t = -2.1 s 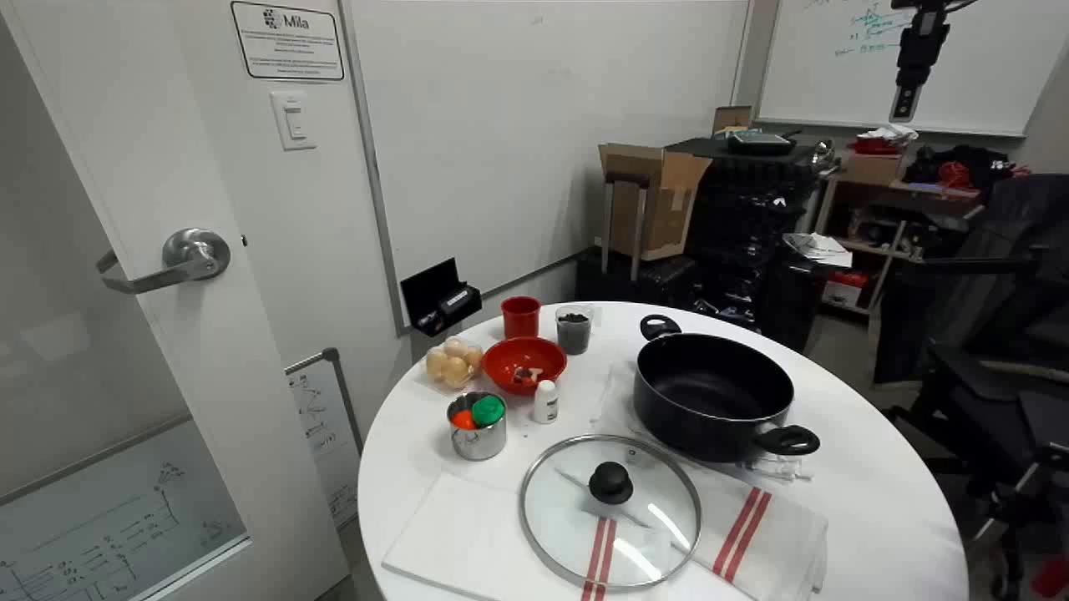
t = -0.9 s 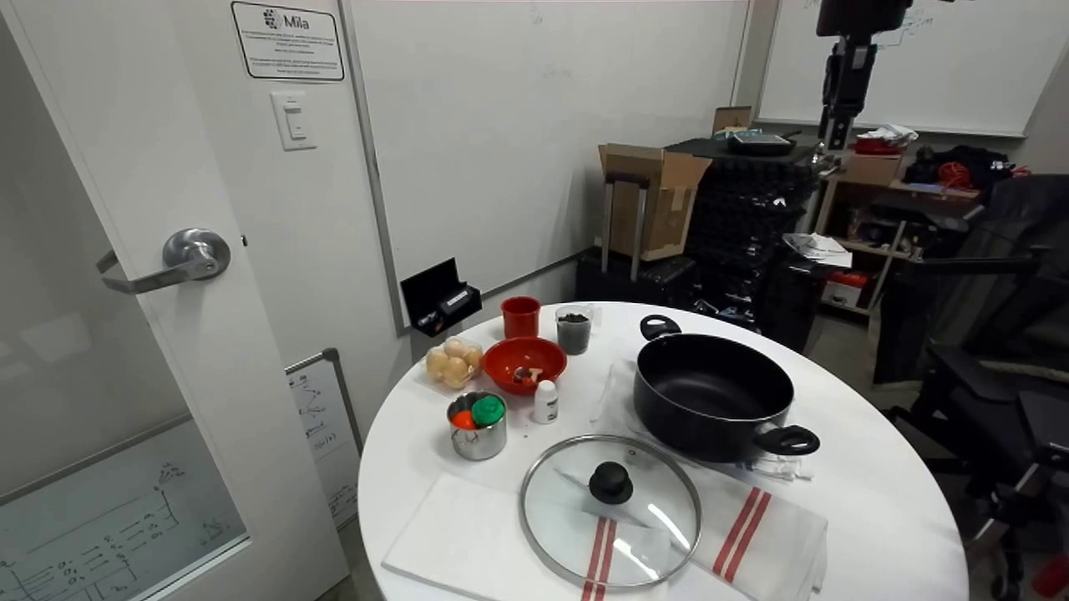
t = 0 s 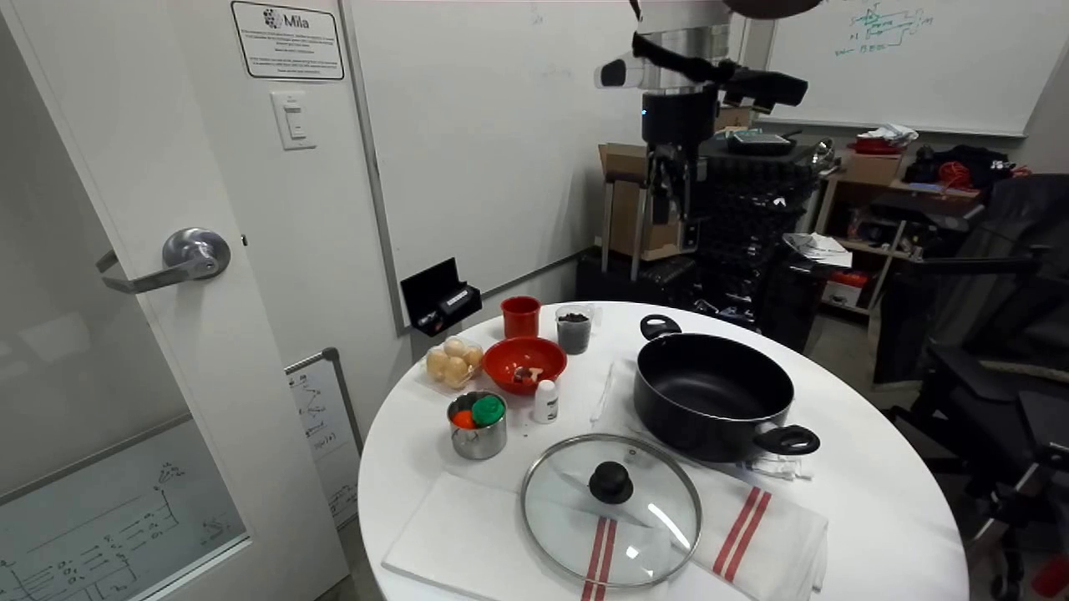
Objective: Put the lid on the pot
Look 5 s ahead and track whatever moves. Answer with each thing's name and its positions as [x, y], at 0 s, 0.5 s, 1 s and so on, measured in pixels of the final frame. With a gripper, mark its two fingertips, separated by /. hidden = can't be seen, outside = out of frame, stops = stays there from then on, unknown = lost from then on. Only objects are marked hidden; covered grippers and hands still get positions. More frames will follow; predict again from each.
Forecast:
gripper: [660, 223]/[685, 249] [626, 282]/[654, 315] [605, 352]/[632, 389] [600, 417]/[628, 458] [594, 438]/[618, 480] [595, 446]/[617, 488] [598, 459]/[619, 503] [601, 459]/[621, 502] [603, 468]/[615, 495] [602, 468]/[612, 492] [603, 458]/[614, 482]

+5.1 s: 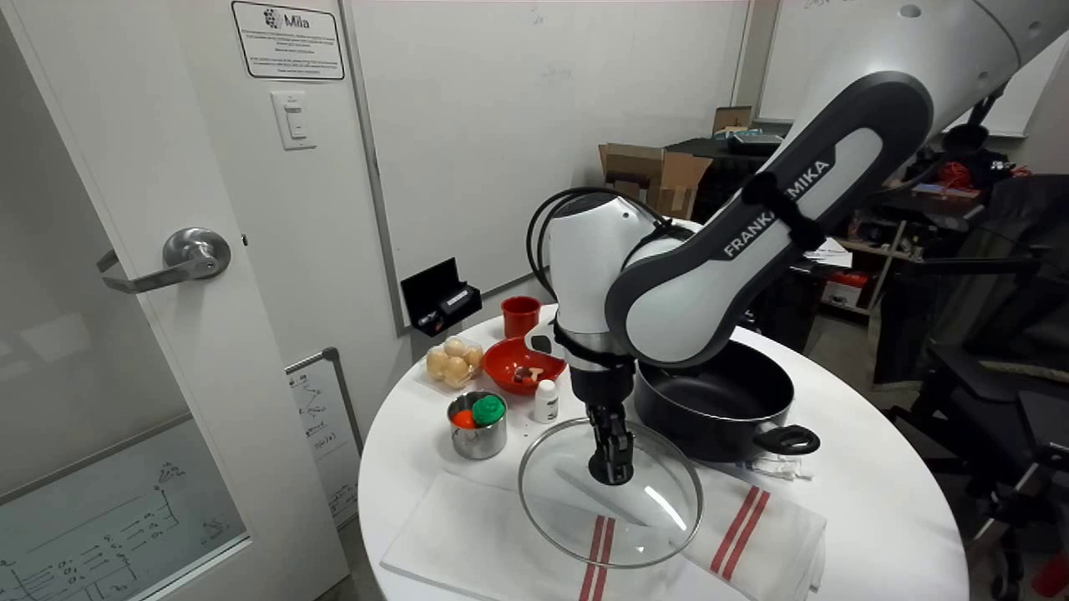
glass lid with black knob: [611, 489] [613, 463] [615, 436] [645, 410] [675, 389] [693, 379] [709, 371] stops
gripper: [604, 453]/[616, 478] [601, 434]/[615, 459] [607, 400]/[620, 425] [636, 366]/[645, 388] [671, 360]/[675, 379] [700, 350]/[699, 365] [711, 347]/[709, 360] [719, 347]/[715, 359] [717, 348]/[713, 360] stops

